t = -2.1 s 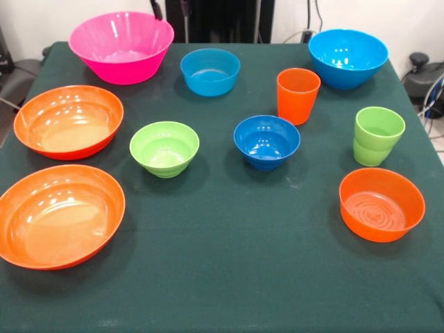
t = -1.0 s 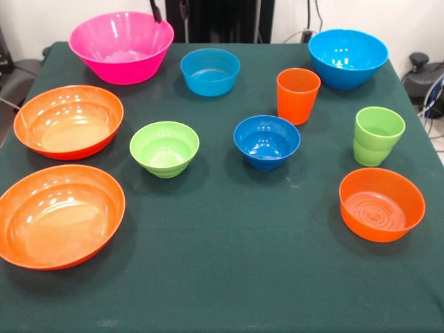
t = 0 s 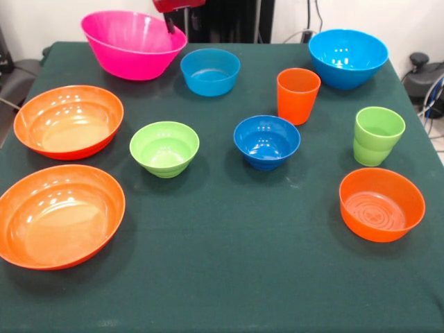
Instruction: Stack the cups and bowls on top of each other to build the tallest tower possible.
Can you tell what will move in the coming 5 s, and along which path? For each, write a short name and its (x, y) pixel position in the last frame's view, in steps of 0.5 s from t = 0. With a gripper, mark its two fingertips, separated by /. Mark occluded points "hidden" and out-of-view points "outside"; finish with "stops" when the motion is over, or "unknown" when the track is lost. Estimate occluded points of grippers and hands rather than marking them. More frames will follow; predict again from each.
large pink bowl: (133, 44) (133, 44) (134, 41) (134, 38) (134, 38) (134, 38) (133, 39) (136, 44) (149, 47) (160, 50) (160, 50)
red and black gripper: (172, 33)/(198, 28) (171, 33)/(197, 28) (177, 32)/(191, 30) (180, 32)/(187, 31) (180, 32)/(187, 31) (180, 32)/(187, 31) (179, 31)/(186, 30) (173, 22)/(181, 21) (175, 13)/(183, 12) (179, 8)/(187, 7) (180, 9)/(188, 8)

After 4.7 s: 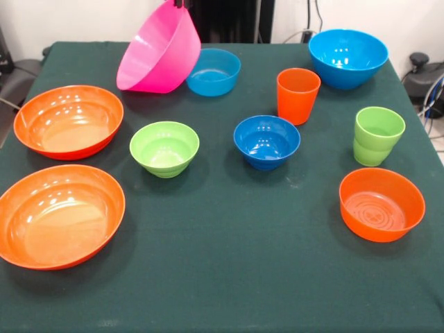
large pink bowl: (160, 50) (160, 50) (154, 52) (148, 56) (150, 66) stops
translucent light blue bowl: (211, 71) (212, 71) (211, 70) (206, 64) (205, 58) (205, 58) (205, 58) (215, 55) (217, 54) stops
red and black gripper: (179, 8)/(187, 7) (181, 10)/(189, 9) (191, 22)/(199, 22) (195, 34)/(215, 32) (195, 38)/(223, 36) (195, 38)/(223, 36) (193, 37)/(221, 35) (204, 38)/(230, 35) stops

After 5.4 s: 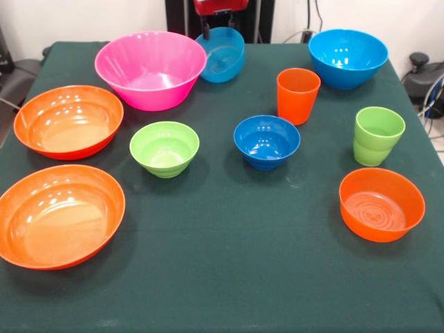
large pink bowl: (151, 69) (151, 69) (151, 69) (151, 69) (151, 69) (151, 69) (151, 69) (151, 69) (149, 70) (144, 70) (142, 71)
translucent light blue bowl: (219, 55) (229, 62) (234, 64) (234, 64) (234, 64) (234, 64) (234, 64) (231, 64) (225, 66) (219, 65) (221, 67)
red and black gripper: (207, 40)/(233, 36) (222, 40)/(248, 37) (229, 31)/(256, 30) (243, 25)/(273, 23) (260, 28)/(289, 27) (277, 48)/(304, 46) (267, 56)/(293, 54) (259, 56)/(285, 54) (253, 58)/(278, 57) (247, 53)/(273, 52) (235, 38)/(263, 39)

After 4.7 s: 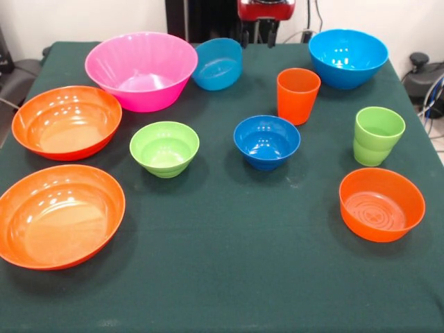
large pink bowl: (142, 71) (142, 71) (142, 71) (142, 71) (142, 71) (142, 71) (142, 71) (144, 67) (147, 55) (150, 43) (151, 41)
red and black gripper: (244, 48)/(271, 47) (230, 32)/(258, 33) (222, 32)/(251, 34) (191, 33)/(219, 35) (156, 28)/(184, 30) (150, 30)/(178, 31) (161, 34)/(188, 35) (174, 39)/(200, 38) (183, 43)/(209, 41) (187, 47)/(212, 45) (187, 48)/(212, 46)

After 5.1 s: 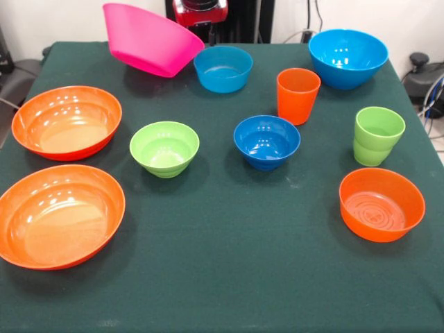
large pink bowl: (151, 41) (150, 42) (141, 67) (138, 68) (137, 69) (148, 51) (168, 42) (175, 38) (174, 37) stops
translucent light blue bowl: (223, 69) (223, 69) (223, 69) (223, 69) (223, 69) (226, 60) (232, 41) (255, 37) (262, 40) (258, 40) (258, 40)
red and black gripper: (187, 48)/(212, 46) (185, 48)/(210, 46) (171, 47)/(196, 45) (164, 43)/(191, 41) (165, 44)/(192, 42) (180, 57)/(205, 54) (187, 63)/(210, 60) (189, 65)/(211, 62) (193, 65)/(206, 62) (196, 64)/(202, 63) (194, 62)/(201, 61)

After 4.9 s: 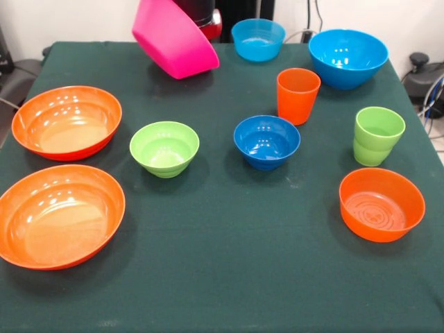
large pink bowl: (174, 37) (163, 44) (142, 55) (142, 55) (142, 55) (142, 55) (142, 55) (142, 55) (142, 55) (145, 54) (147, 54)
red and black gripper: (196, 64)/(202, 62) (191, 59)/(197, 58) (180, 49)/(187, 48) (177, 47)/(185, 47) (169, 47)/(195, 48) (168, 47)/(195, 48) (168, 47)/(195, 48) (175, 46)/(202, 46) (180, 47)/(207, 47) (186, 52)/(212, 51) (191, 55)/(210, 54)

